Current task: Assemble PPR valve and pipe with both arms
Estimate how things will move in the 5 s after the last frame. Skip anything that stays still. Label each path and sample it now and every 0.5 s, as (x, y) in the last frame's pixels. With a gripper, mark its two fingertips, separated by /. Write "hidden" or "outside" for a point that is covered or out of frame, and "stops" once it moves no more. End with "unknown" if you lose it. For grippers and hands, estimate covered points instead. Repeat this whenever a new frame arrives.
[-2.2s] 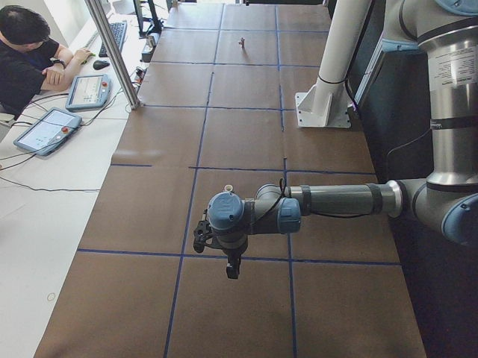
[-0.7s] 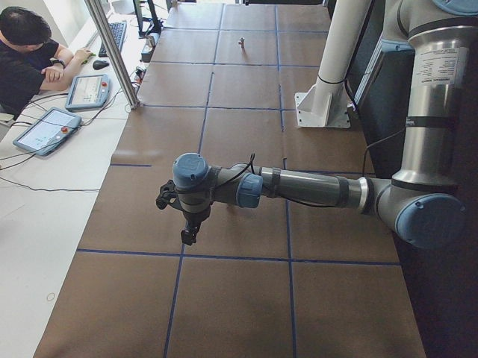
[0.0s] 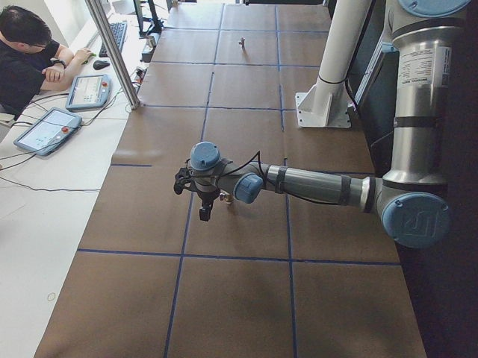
robot's left gripper: (208, 218)/(214, 196) (219, 202)/(222, 183) (225, 198)/(228, 179) (226, 196)/(229, 180) (231, 196)/(234, 180) (234, 197)/(236, 181) (233, 197)/(236, 181) (233, 197)/(235, 181) (232, 199)/(234, 183) stops

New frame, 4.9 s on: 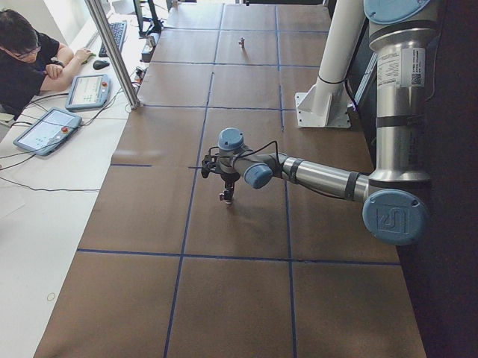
white and brass PPR valve: (228, 195) (227, 195) (225, 188) (220, 169) (215, 149) (220, 127) (231, 102) (235, 100) (238, 100) stops
robot's left gripper: (230, 199)/(232, 184) (230, 198)/(232, 186) (229, 195)/(230, 188) (226, 191)/(228, 184) (216, 156)/(217, 150) (223, 118)/(224, 113) (234, 98)/(233, 94) (238, 97)/(236, 92) (241, 98)/(240, 94) stops

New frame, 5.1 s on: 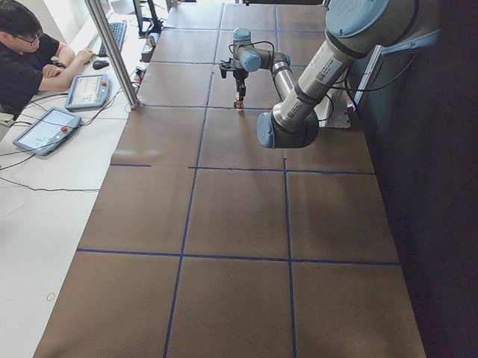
robot's left gripper: (242, 101)/(240, 93) (241, 100)/(239, 88) (230, 119)/(234, 107) (205, 163)/(215, 148) (207, 231)/(216, 207) (223, 254)/(230, 228) stops
robot's right gripper: (247, 7)/(246, 1) (247, 7)/(246, 1) (245, 6)/(243, 1) (244, 7)/(241, 3) (240, 9)/(237, 5) (238, 23)/(235, 18) (240, 38)/(238, 32) (242, 43)/(239, 37) (243, 44)/(240, 38) (243, 44)/(241, 40) (244, 43)/(243, 41)

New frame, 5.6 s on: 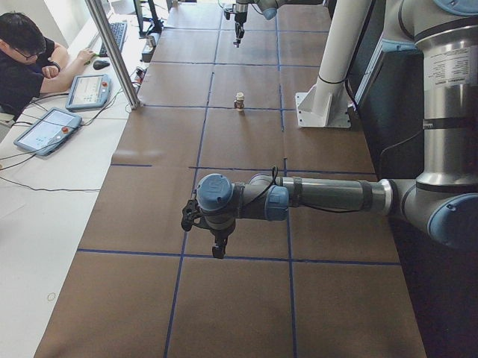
small metal pipe fitting: (238, 42) (230, 52) (228, 61) (235, 72) (244, 84) (241, 89) stops
robot's right gripper: (238, 44)/(237, 42) (228, 52)/(228, 50) (228, 61)/(229, 58) (236, 71)/(239, 69) (244, 84)/(247, 82) (240, 89)/(244, 86) stops

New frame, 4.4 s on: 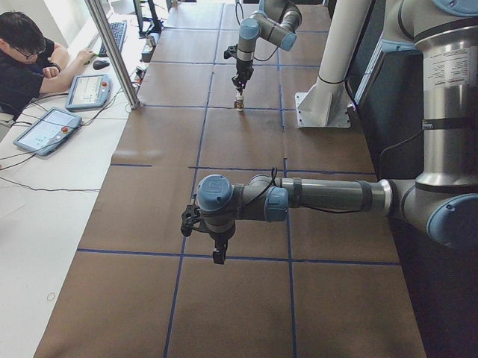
robot's left gripper: (223, 259)/(228, 232) (223, 259)/(228, 232) (223, 259)/(228, 232) (223, 259)/(228, 232) (223, 258)/(228, 232) (224, 260)/(229, 234) (227, 268)/(231, 241) (226, 267)/(230, 240) (224, 262)/(229, 235) (226, 262)/(231, 236) (228, 263)/(232, 236)
robot's right gripper: (240, 89)/(243, 87) (241, 91)/(244, 88) (241, 92)/(245, 89) (240, 92)/(244, 89) (237, 93)/(247, 86) (229, 85)/(238, 76) (212, 59)/(217, 50) (214, 29)/(214, 21) (233, 8)/(231, 1) (245, 2)/outside (247, 3)/outside

